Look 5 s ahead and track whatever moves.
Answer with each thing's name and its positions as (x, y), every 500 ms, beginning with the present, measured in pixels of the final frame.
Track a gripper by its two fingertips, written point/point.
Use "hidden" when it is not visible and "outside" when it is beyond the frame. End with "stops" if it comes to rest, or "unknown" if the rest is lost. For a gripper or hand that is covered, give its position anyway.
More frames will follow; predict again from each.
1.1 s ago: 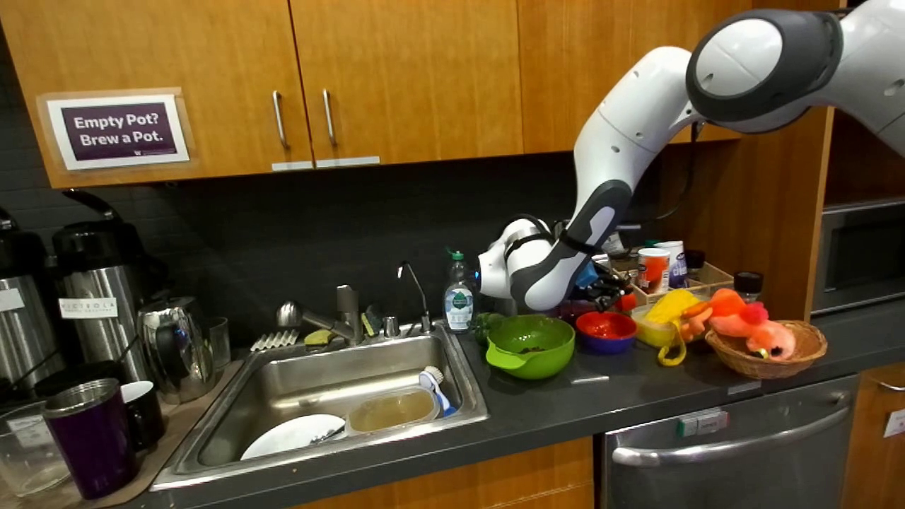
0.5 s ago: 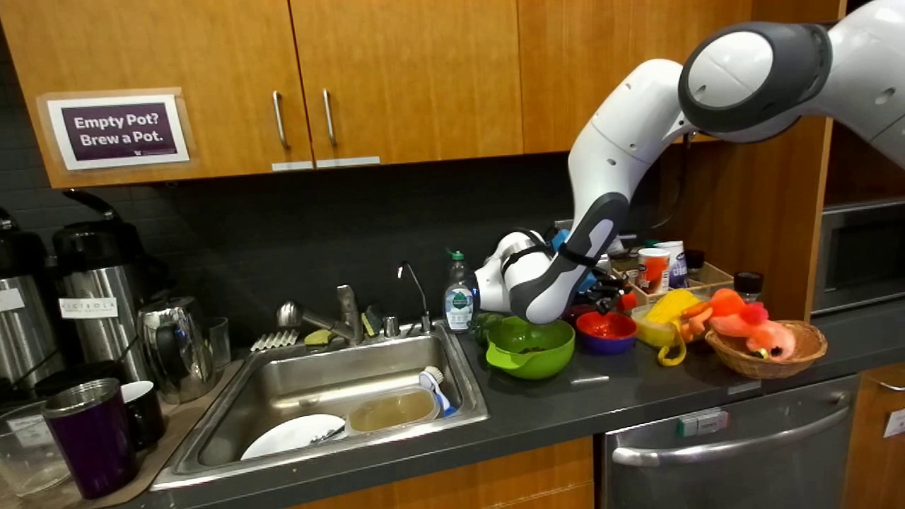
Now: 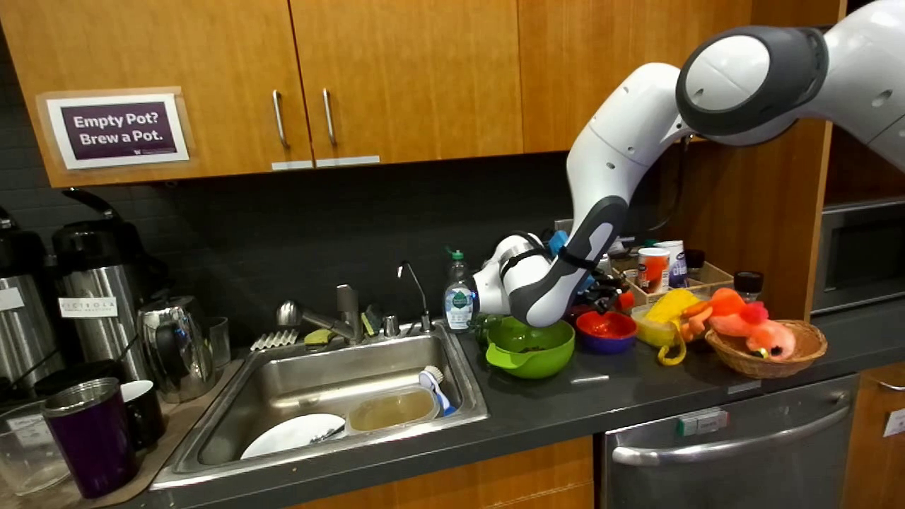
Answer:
small red toy fruit: (624, 301) (626, 304) (626, 304) (624, 297) (622, 296) (623, 297) (623, 304) (619, 312) (619, 321) stops
gripper: (623, 282)/(627, 287) (625, 286)/(629, 291) (625, 285)/(629, 290) (621, 279)/(625, 284) (620, 278)/(624, 283) (620, 278)/(624, 283) (628, 288)/(630, 294) (623, 292)/(623, 297) (624, 311)/(623, 317) stops

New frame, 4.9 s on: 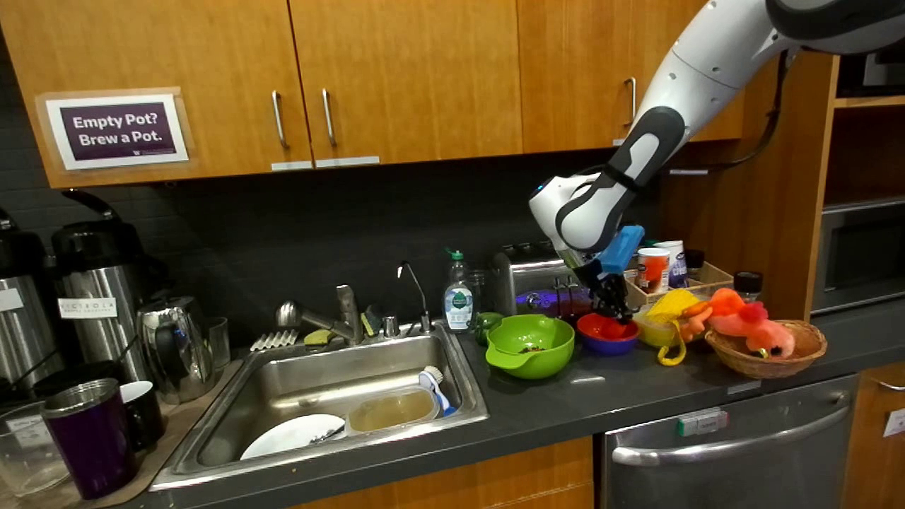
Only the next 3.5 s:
gripper: (628, 317)/(626, 322) (618, 324)/(615, 328) (622, 324)/(618, 327) (622, 322)/(618, 325) (622, 323)/(618, 326) (622, 323)/(618, 326) (626, 320)/(615, 328) (624, 313)/(602, 328)

